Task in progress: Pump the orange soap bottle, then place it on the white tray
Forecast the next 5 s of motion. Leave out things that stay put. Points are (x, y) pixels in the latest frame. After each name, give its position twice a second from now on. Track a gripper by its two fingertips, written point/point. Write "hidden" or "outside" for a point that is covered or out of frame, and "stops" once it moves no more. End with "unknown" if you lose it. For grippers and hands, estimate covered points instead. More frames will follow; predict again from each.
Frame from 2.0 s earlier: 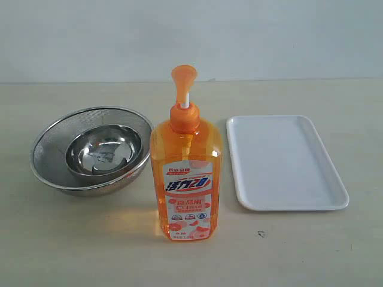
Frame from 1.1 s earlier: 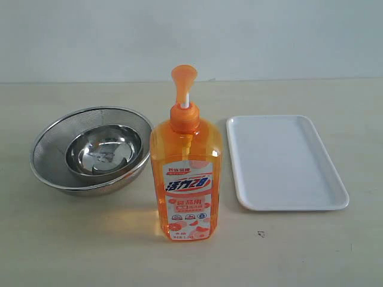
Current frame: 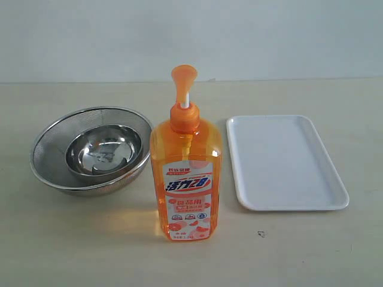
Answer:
robot's right gripper: outside outside outside outside outside outside outside outside outside (366, 105)/(366, 105) (350, 112)/(350, 112)

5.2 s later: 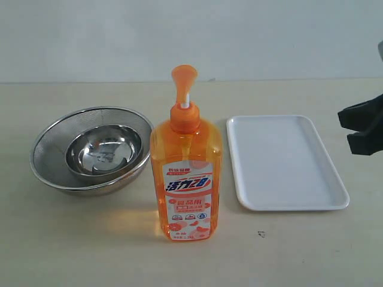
robot's right gripper: (343, 116)/(343, 116) (285, 156)/(285, 156) (268, 182)/(268, 182) (264, 175)/(264, 175) (266, 152)/(266, 152) (251, 170)/(252, 163) (244, 176)/(254, 147) (243, 178)/(249, 142) (207, 195)/(215, 146) (193, 187)/(201, 137) (181, 192)/(192, 141)

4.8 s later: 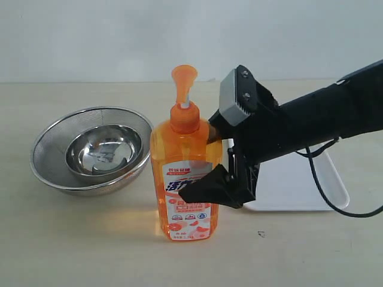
orange soap pump bottle: (186, 167) (186, 167) (181, 169) (181, 169) (177, 164) (177, 165) (176, 164) (186, 143) (193, 128) (198, 112) (200, 104)
robot's right gripper: (182, 192)/(192, 140) (181, 205)/(192, 157) (171, 193)/(182, 148) (171, 193)/(182, 148) (172, 183)/(180, 153) (171, 183)/(180, 154) (171, 182)/(181, 154) (184, 160)/(196, 131) (186, 147)/(200, 119) (191, 118)/(210, 94) (181, 120)/(208, 95)

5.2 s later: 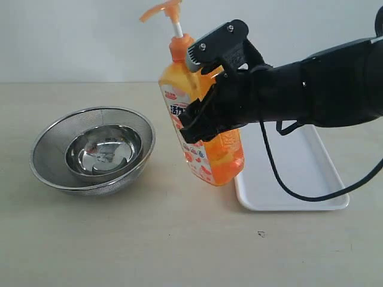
orange soap pump bottle: (200, 105) (200, 78) (201, 65) (203, 70) (205, 75) (214, 85) (214, 86) (200, 91) (182, 101) (180, 105) (181, 106)
robot's right gripper: (187, 115)/(217, 95) (206, 92)/(243, 80) (195, 58)/(238, 53) (192, 79)/(232, 73) (185, 79)/(225, 71) (192, 89)/(231, 80) (195, 72)/(237, 63) (177, 95)/(214, 80) (165, 102)/(199, 86) (164, 103)/(199, 87) (166, 106)/(200, 90)

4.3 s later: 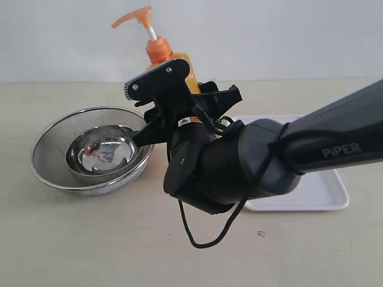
orange soap pump bottle: (180, 104) (181, 106) (182, 107) (182, 109) (183, 110) (183, 111) (180, 113) (175, 114) stops
robot's right gripper: (165, 103)/(199, 87) (166, 106)/(200, 90) (166, 106)/(201, 91) (165, 110)/(200, 96) (167, 112)/(201, 97) (167, 111)/(201, 98) (166, 111)/(200, 98) (154, 118)/(187, 100) stops

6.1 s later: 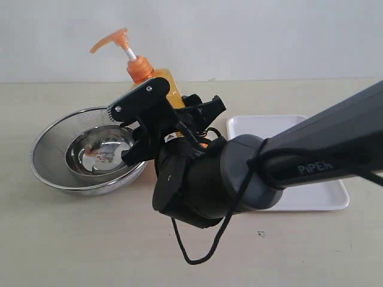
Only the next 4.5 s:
orange soap pump bottle: (169, 116) (175, 116) (181, 116) (186, 116) (186, 116) (192, 116) (187, 118) (205, 122) (203, 116) (203, 117)
robot's right gripper: (152, 121)/(184, 102) (157, 118)/(192, 105) (171, 116)/(208, 111) (172, 118)/(207, 108) (171, 120)/(206, 107) (170, 121)/(205, 114) (169, 120)/(204, 111) (178, 129)/(216, 116) (185, 118)/(222, 110) (183, 119)/(220, 111)

